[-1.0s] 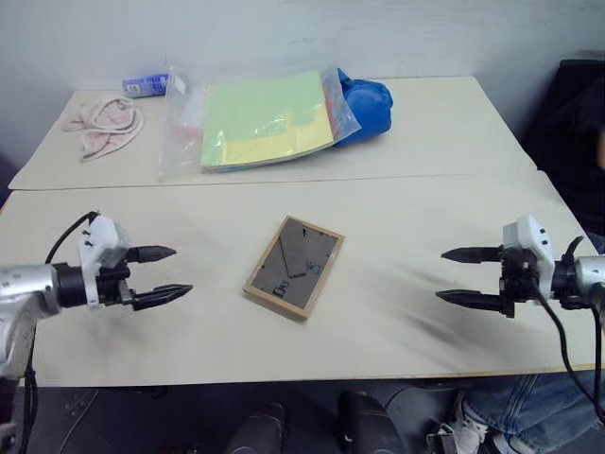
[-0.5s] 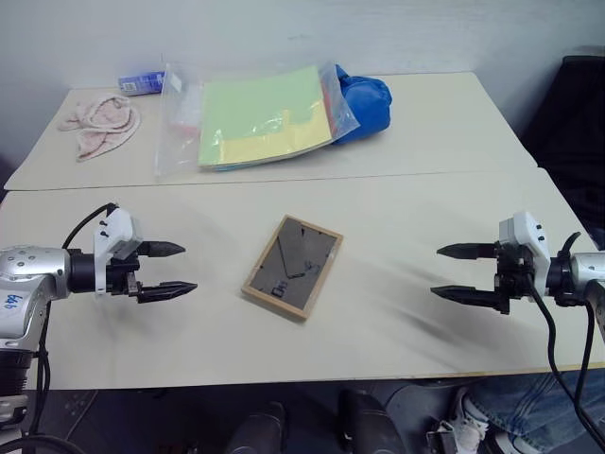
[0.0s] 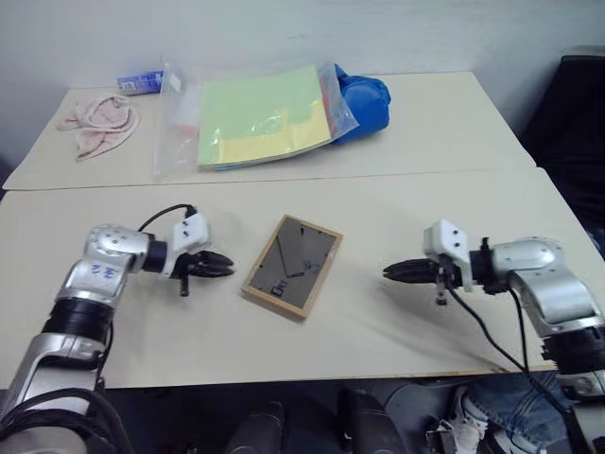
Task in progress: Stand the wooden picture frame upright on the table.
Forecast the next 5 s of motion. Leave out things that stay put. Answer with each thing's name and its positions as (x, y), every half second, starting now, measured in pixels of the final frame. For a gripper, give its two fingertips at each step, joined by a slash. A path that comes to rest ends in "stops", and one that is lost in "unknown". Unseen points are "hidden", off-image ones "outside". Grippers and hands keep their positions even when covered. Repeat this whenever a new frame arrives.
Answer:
wooden picture frame: (293, 267) (315, 274) (315, 274) (306, 270) (307, 255) (307, 239) (304, 234) (302, 229) (305, 223) (301, 216) (297, 221)
left gripper: (233, 263)/(234, 271) (278, 282)/(278, 286) (263, 296)/(265, 294) (304, 296)/(311, 288) (301, 285)/(308, 279) (297, 276)/(305, 270) (294, 271)/(301, 265) (292, 267)/(299, 261) (266, 251)/(276, 254) (192, 220)/(208, 244) (196, 232)/(221, 271)
right gripper: (383, 270)/(383, 275) (349, 256)/(349, 260) (360, 280)/(360, 282) (340, 281)/(340, 285) (339, 271)/(338, 279) (336, 213)/(331, 244) (352, 202)/(345, 243) (358, 194)/(351, 233) (330, 197)/(328, 219) (326, 196)/(325, 213) (311, 236)/(310, 255)

